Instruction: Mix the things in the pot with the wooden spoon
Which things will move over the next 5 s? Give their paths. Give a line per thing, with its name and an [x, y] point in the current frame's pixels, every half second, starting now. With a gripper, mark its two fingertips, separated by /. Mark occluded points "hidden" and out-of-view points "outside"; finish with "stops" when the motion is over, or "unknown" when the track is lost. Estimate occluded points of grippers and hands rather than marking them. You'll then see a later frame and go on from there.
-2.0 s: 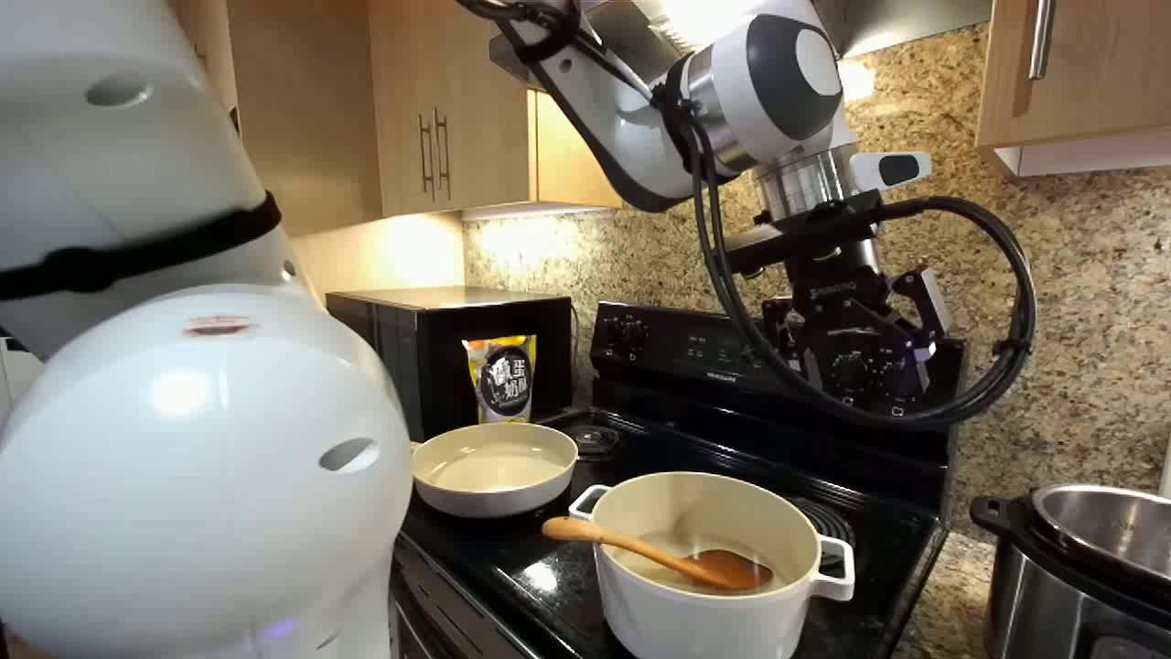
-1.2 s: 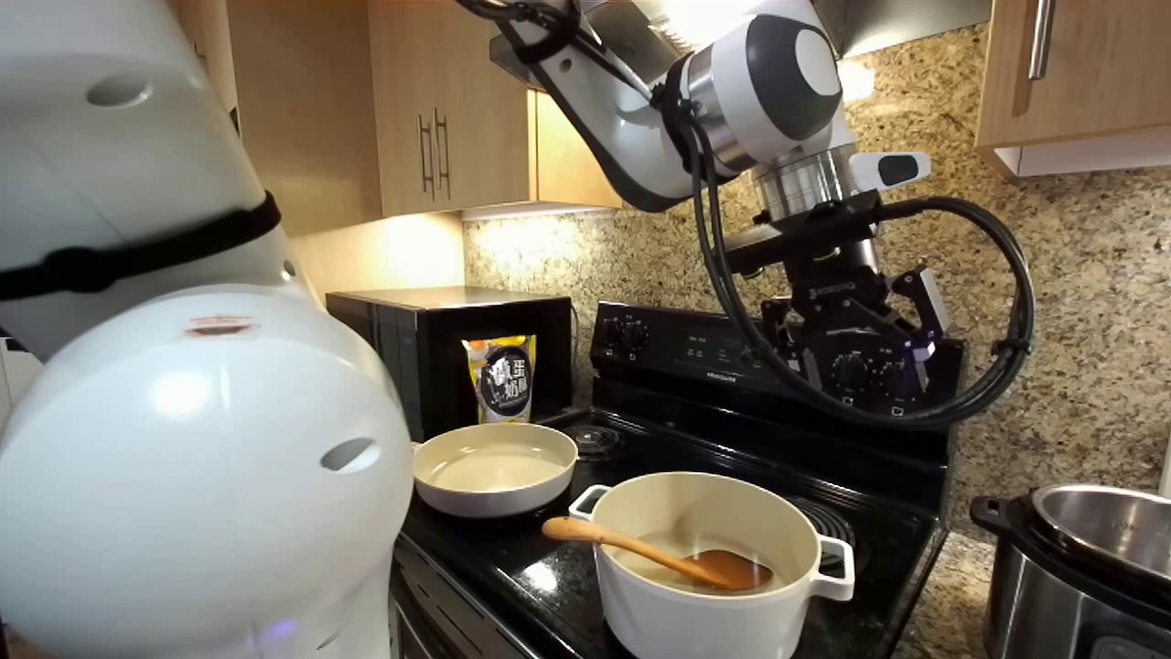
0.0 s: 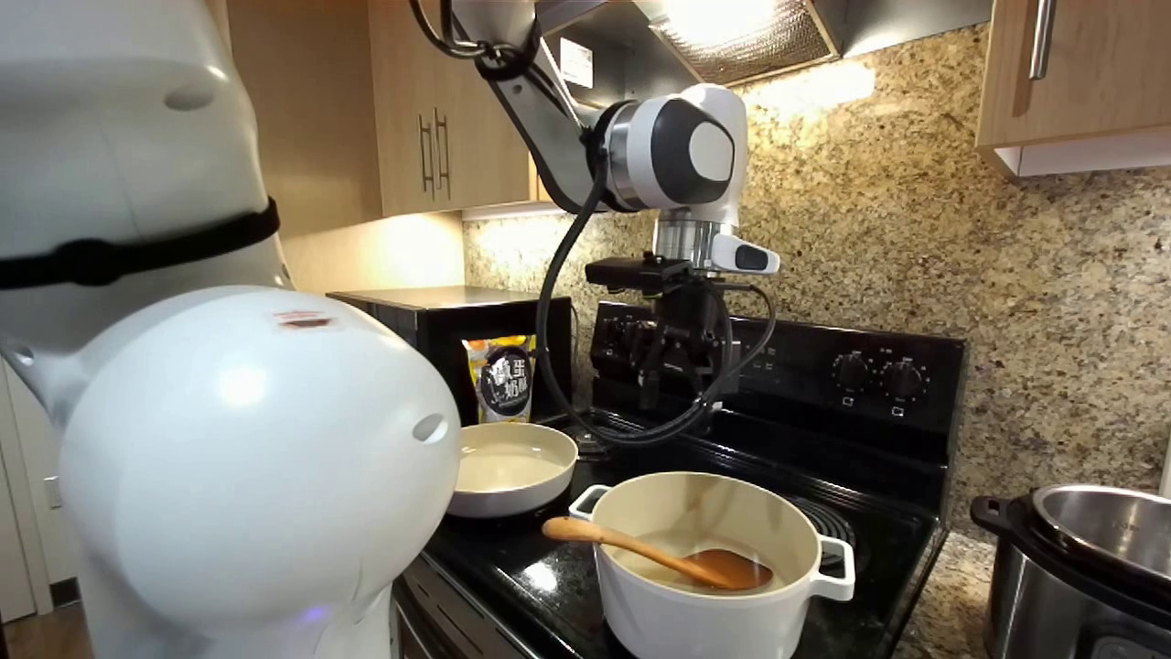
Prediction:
gripper: [701, 432]/[652, 410] [689, 443]/[641, 420] [626, 491]/[584, 455] [609, 535]/[574, 488] [590, 545]/[558, 496] [577, 552]/[554, 514] [568, 548]/[559, 532] [575, 552]/[557, 519] [575, 540]/[564, 521] [574, 537]/[565, 523] [610, 533]/[598, 519]

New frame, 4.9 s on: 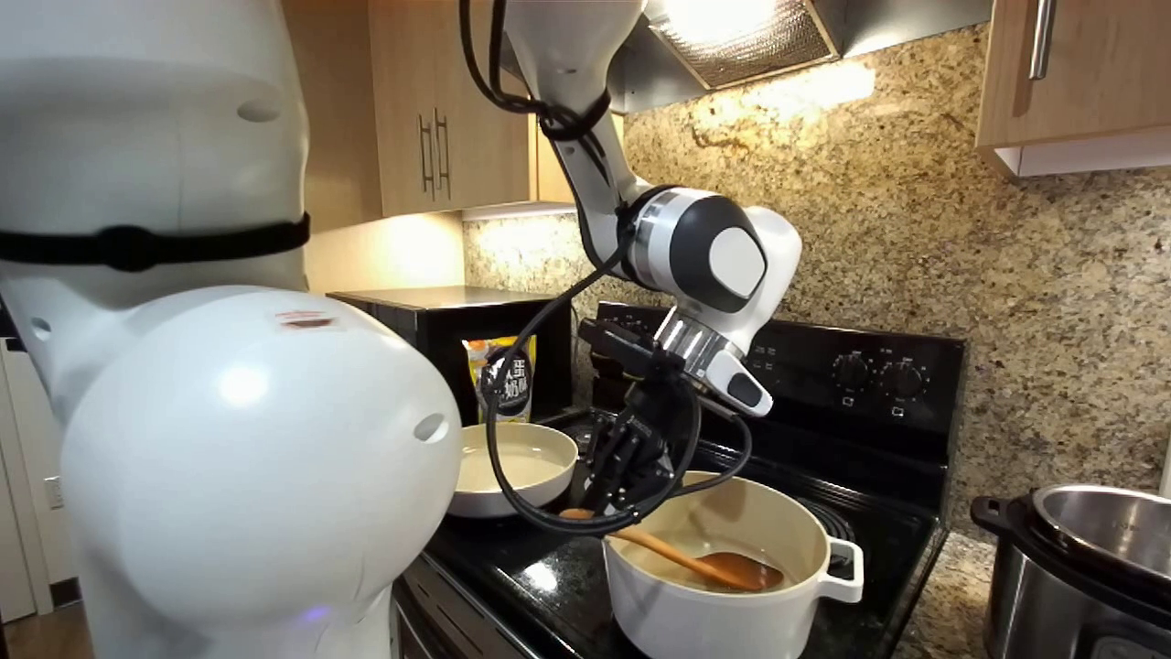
wooden spoon: [679, 555] [707, 546] [695, 520] [695, 525] [694, 530] [704, 529] [725, 529] [729, 532] [706, 526] [677, 515] [693, 527]
white two-handled pot: [717, 564] [734, 566] [734, 566] [734, 566] [734, 566] [739, 564] stops
gripper: [592, 535]/[582, 521] [648, 516]/[632, 504] [653, 484]/[633, 474] [633, 491]/[611, 480] [650, 496]/[627, 484] [683, 495]/[661, 485] [698, 494]/[676, 484] [707, 496]/[684, 486] [678, 480]/[655, 471] [661, 477]/[637, 468] [680, 495]/[657, 486]

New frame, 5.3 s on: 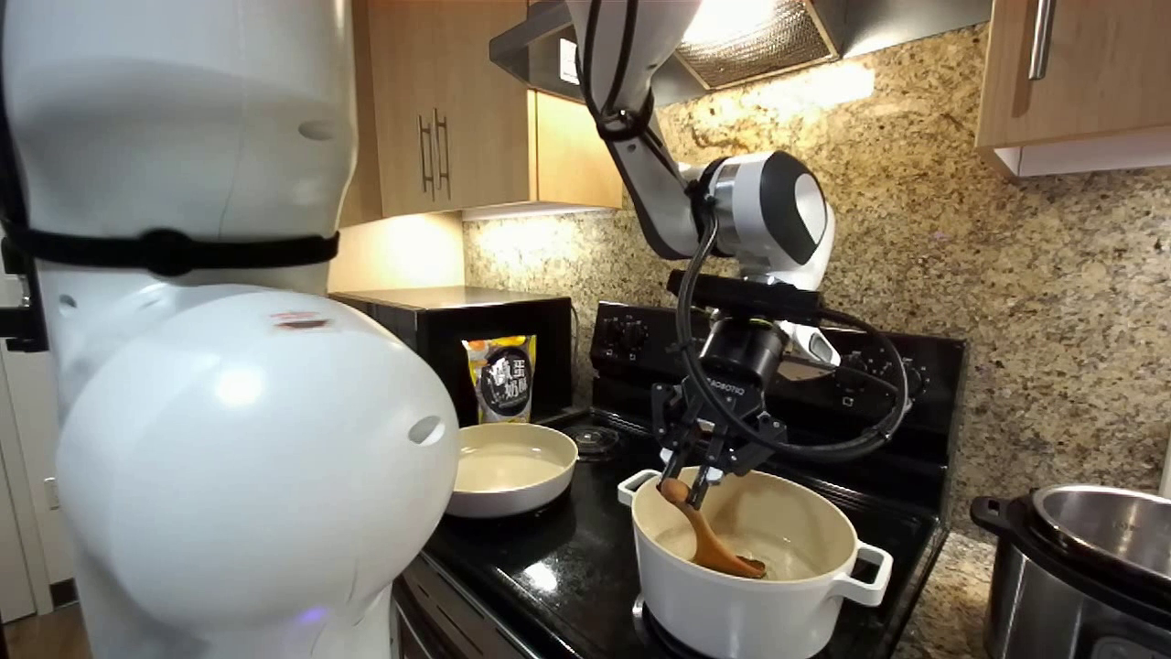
gripper: [692, 506]/[668, 495] [685, 514]/[660, 502] [681, 498]/[657, 488] [700, 497]/[676, 487] [728, 517]/[702, 505] [707, 505]/[683, 494] [687, 483]/[663, 476] [713, 495]/[688, 486] [736, 504]/[708, 495] [704, 476]/[677, 469] [699, 471]/[672, 465]

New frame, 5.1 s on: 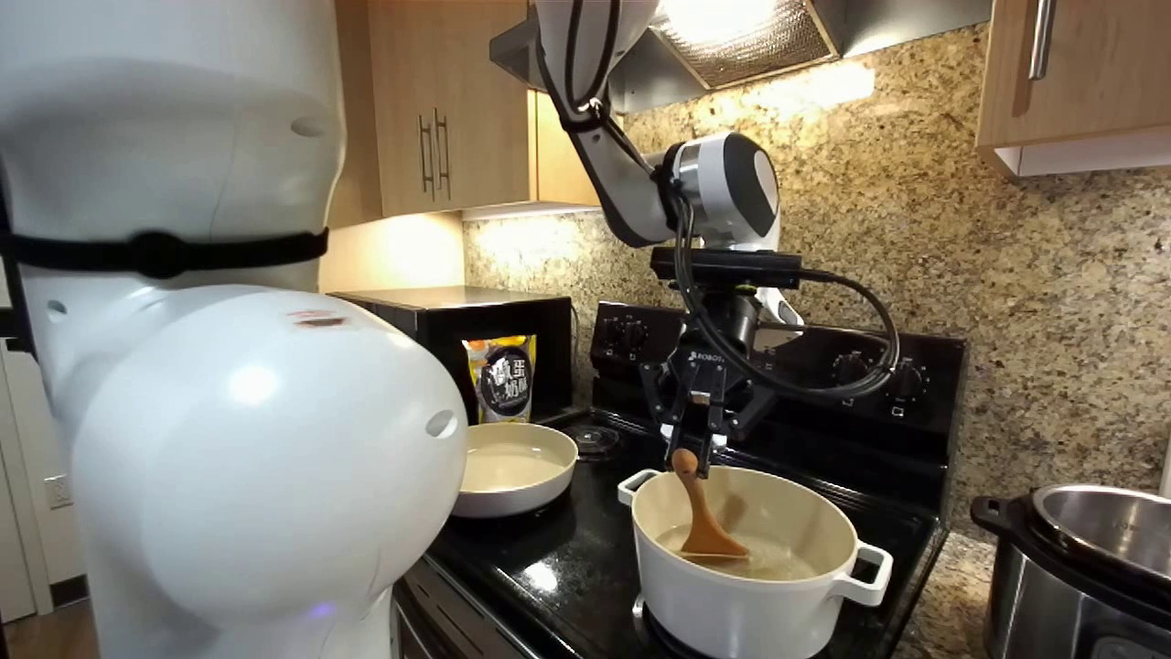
wooden spoon: [704, 516] [739, 542] [736, 536] [731, 527] [726, 518] [740, 526] [754, 535] [725, 527] [712, 521] [735, 524] [764, 537]
gripper: [702, 474]/[675, 468] [734, 511]/[706, 502] [749, 520]/[719, 511] [738, 493]/[708, 489] [743, 477]/[715, 475] [768, 485]/[740, 481] [771, 496]/[740, 491] [742, 482]/[712, 478] [730, 476]/[701, 472] [757, 488]/[729, 483] [784, 506]/[754, 500]

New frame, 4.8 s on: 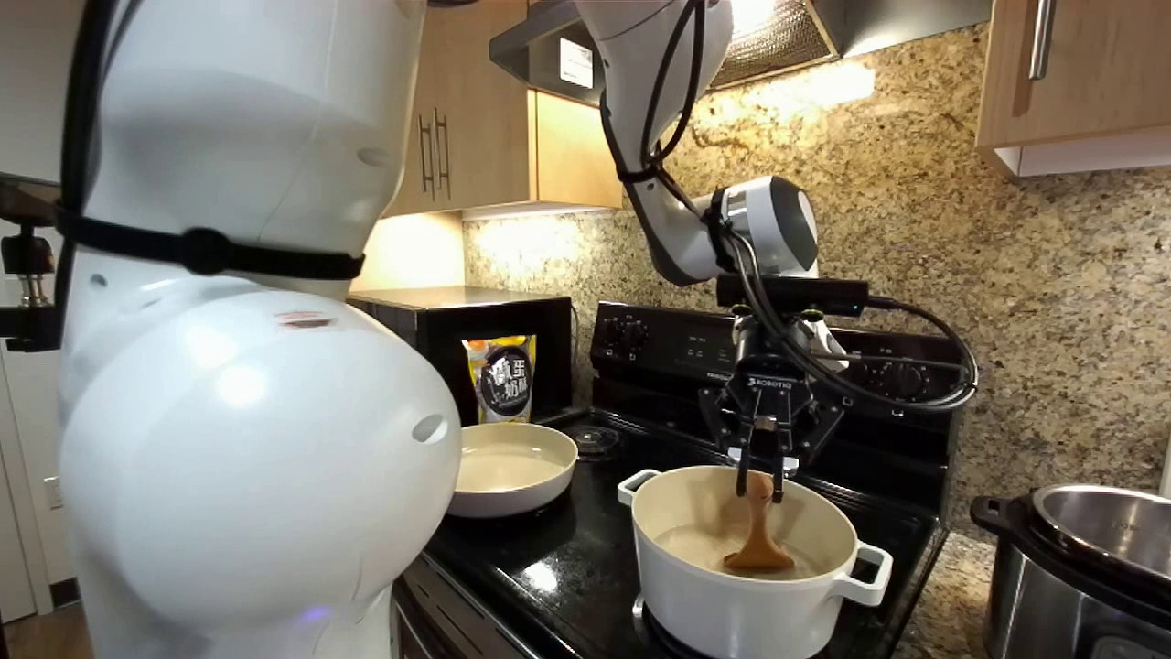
wooden spoon: [758, 529] [760, 543] [732, 538] [715, 525] [731, 526] [757, 537] [763, 542] [727, 521] [736, 524] [761, 538] [781, 551]
gripper: [777, 498]/[748, 492] [777, 517]/[746, 510] [743, 504]/[713, 499] [728, 488]/[700, 484] [750, 503]/[723, 498] [779, 514]/[749, 509] [784, 511]/[751, 507] [747, 482]/[717, 481] [749, 479]/[720, 478] [785, 506]/[754, 504] [811, 524]/[777, 521]

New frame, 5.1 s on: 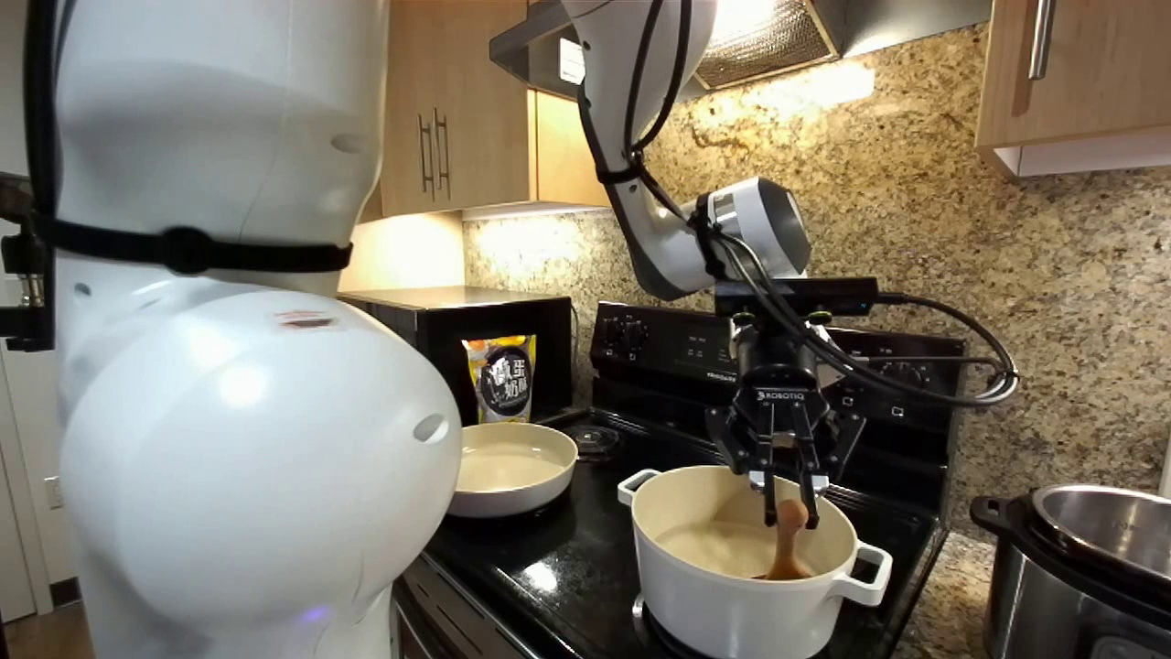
wooden spoon: [785, 553] [749, 536] [755, 538] [765, 541] [771, 541] [766, 533] [765, 528] [780, 541] [755, 536] [747, 529] [783, 544]
gripper: [813, 523]/[779, 521] [791, 508]/[761, 507] [785, 508]/[757, 507] [820, 523]/[788, 521] [810, 503]/[779, 501] [793, 489]/[765, 488] [810, 492]/[781, 492] [834, 512]/[802, 511] [820, 500]/[794, 502] [809, 493]/[785, 496] [858, 522]/[830, 524]

